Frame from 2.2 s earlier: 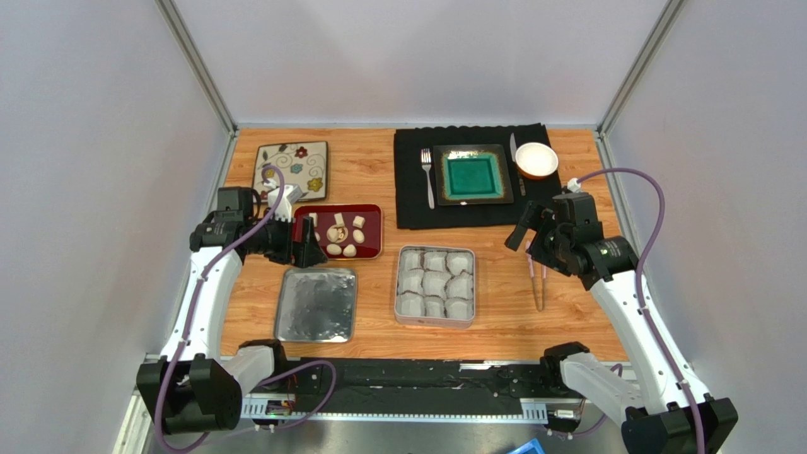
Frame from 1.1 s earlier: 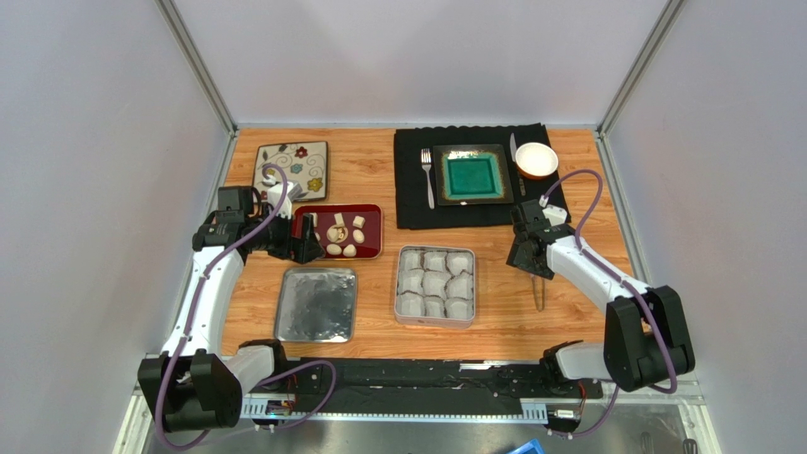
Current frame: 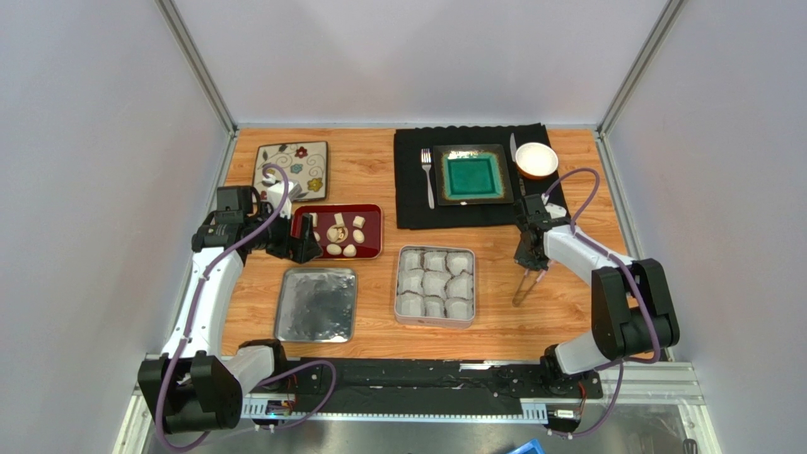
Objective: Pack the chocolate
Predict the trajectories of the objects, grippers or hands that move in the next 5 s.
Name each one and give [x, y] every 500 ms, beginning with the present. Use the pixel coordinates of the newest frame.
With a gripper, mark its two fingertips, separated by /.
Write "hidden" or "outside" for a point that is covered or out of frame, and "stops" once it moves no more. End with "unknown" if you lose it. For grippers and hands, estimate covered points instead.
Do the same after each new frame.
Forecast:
pink-tipped metal tongs: [531, 276] [510, 261] [431, 277] [394, 287] [385, 286] [381, 284] [381, 283] [381, 281] [380, 271] [381, 256] [384, 213]
robot's left gripper: [295, 241]/[321, 250] [297, 237]/[323, 248] [331, 233]/[340, 262] [341, 238]/[343, 258] [349, 250]/[348, 264] [350, 258]/[350, 266] [352, 261]/[351, 271] [352, 268]/[352, 268] [352, 263]/[352, 263] [352, 249]/[352, 249] [352, 202]/[352, 202]
robot's right gripper: [527, 266]/[527, 266] [500, 250]/[500, 250] [422, 267]/[422, 267] [384, 289]/[384, 289] [374, 289]/[374, 289] [371, 286]/[371, 286] [371, 286]/[371, 286] [373, 285]/[373, 285] [374, 275]/[374, 274] [409, 234]/[418, 221] [424, 247]/[439, 227]

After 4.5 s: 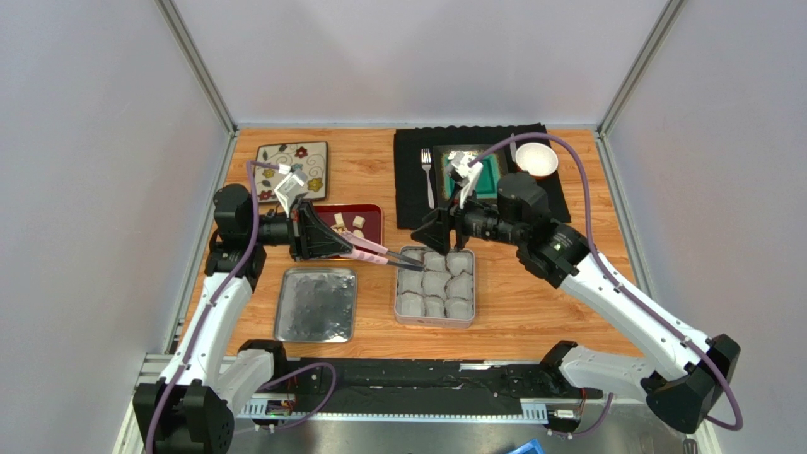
pink-tipped metal tongs: [381, 255] [385, 210] [383, 212] [381, 213] [380, 212] [380, 211] [381, 214] [387, 222] [397, 223] [394, 216] [392, 213]
robot's left gripper: [352, 247]/[352, 247] [351, 201]/[351, 201] [349, 200]/[349, 200] [349, 203]/[349, 203] [348, 204]/[348, 204] [347, 204]/[347, 204] [348, 206]/[348, 206] [347, 206]/[347, 208] [326, 189]/[333, 193] [282, 234]/[295, 237] [270, 236]/[281, 238]
robot's right gripper: [411, 236]/[421, 223] [424, 244]/[439, 225] [407, 227]/[418, 212] [391, 219]/[397, 205] [388, 218]/[393, 206] [386, 216]/[390, 208] [387, 215]/[390, 210] [397, 217]/[400, 213] [401, 221]/[404, 218] [396, 210]/[399, 208] [386, 210]/[389, 207]

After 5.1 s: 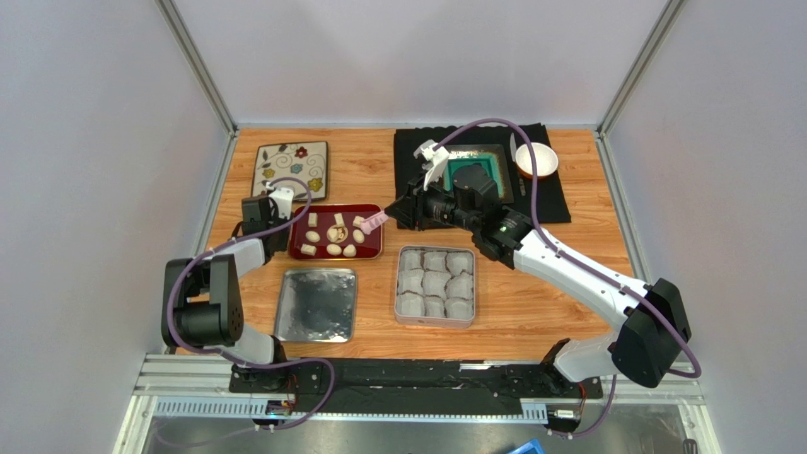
pink-tipped metal tongs: [392, 212] [394, 210] [395, 208] [374, 200] [353, 197] [341, 198] [334, 199] [332, 201] [331, 205] [335, 206] [349, 202]
dark red tray: [337, 232] [345, 233] [354, 235] stops
rectangular white chocolate: [313, 219] [321, 220] [330, 223] [330, 223] [330, 223] [330, 223] [330, 223] [330, 223] [330, 224] [329, 224] hidden
rectangular white chocolate: [339, 219] [348, 220] [357, 222] stops
square white chocolate: [358, 222] [367, 224] [376, 224] [376, 224] [376, 224] [376, 224] [376, 224] hidden hidden hidden [376, 224]
robot's left gripper: [272, 235]/[282, 237] [284, 221]/[294, 223] [300, 228]/[308, 232] [279, 238]/[294, 241] [291, 263]/[310, 266] [287, 262]/[306, 264] stops
robot's right gripper: [386, 210]/[389, 208] [387, 208]/[391, 206] [391, 204]/[394, 202] [370, 198]/[376, 195] [347, 196]/[354, 193] [338, 196]/[344, 192] [329, 195]/[337, 191] [330, 200]/[338, 195] [326, 204]/[334, 199] [327, 208]/[334, 204] [336, 208]/[341, 205]

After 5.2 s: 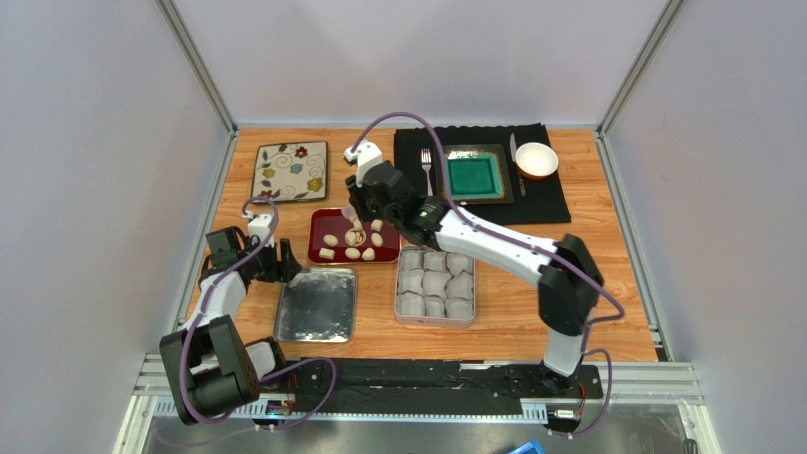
pink-tipped metal tongs: [356, 201] [412, 223] [421, 236] [420, 240] [420, 240] [419, 239] [404, 221] [369, 207] [356, 202] stops
robot's right gripper: [353, 201]/[358, 198] [406, 223]/[412, 220] [414, 238]/[420, 235] [415, 242]/[421, 239] [414, 240]/[421, 237] [413, 240]/[422, 236] [402, 227]/[408, 225] [360, 208]/[366, 205] [349, 196]/[359, 192] stops

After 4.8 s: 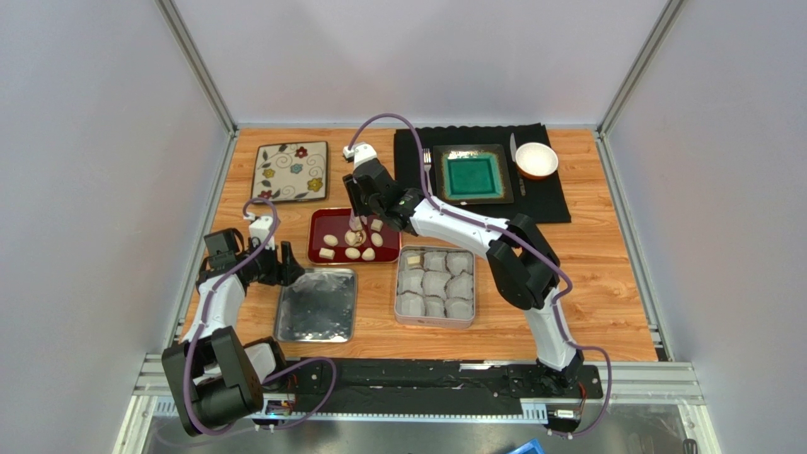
pink-tipped metal tongs: [357, 204] [358, 206] [370, 202] [407, 194] [444, 228] [448, 238] [444, 242] [442, 241] [433, 220] [390, 205] [374, 201]
rectangular white chocolate: [357, 222] [358, 223] [364, 222] hidden hidden hidden [434, 259] stops
robot's right gripper: [354, 200]/[363, 196] [354, 199]/[360, 197] [365, 197]/[371, 194] [402, 189]/[409, 187] [437, 224]/[443, 222] [441, 236]/[447, 234] [439, 238]/[445, 235] [438, 237]/[447, 234] [424, 212]/[432, 209] [384, 200]/[392, 196] [369, 192]/[379, 188]

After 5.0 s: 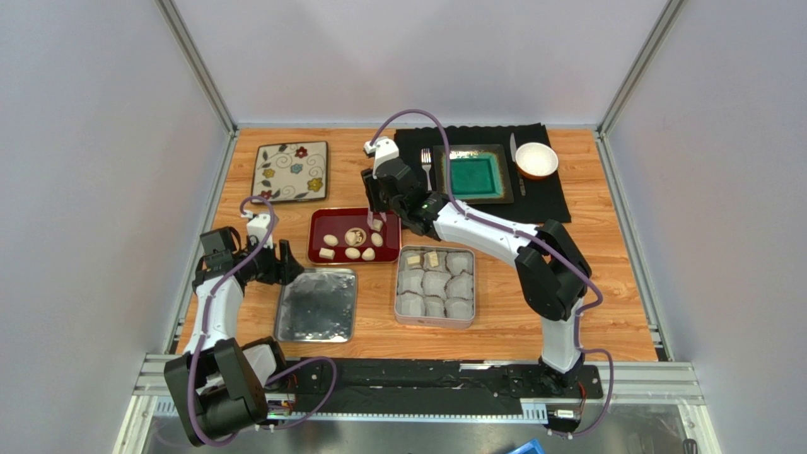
pink-tipped metal tongs: [375, 201] [373, 202] [337, 188] [337, 188] [337, 187] [337, 186] [340, 185] stops
robot's left gripper: [284, 264]/[303, 268] [284, 264]/[303, 268] [284, 264]/[302, 268] [282, 257]/[300, 261] [298, 189]/[316, 197] [309, 183]/[329, 190] [316, 190]/[337, 207] [315, 187]/[335, 207] [327, 174]/[347, 192] [335, 181]/[350, 191] [335, 189]/[347, 196]
robot's right gripper: [369, 192]/[379, 188] [371, 192]/[379, 189] [370, 188]/[376, 185] [357, 164]/[368, 163] [367, 203]/[377, 202] [371, 197]/[382, 195] [374, 205]/[385, 203] [375, 207]/[386, 205] stops

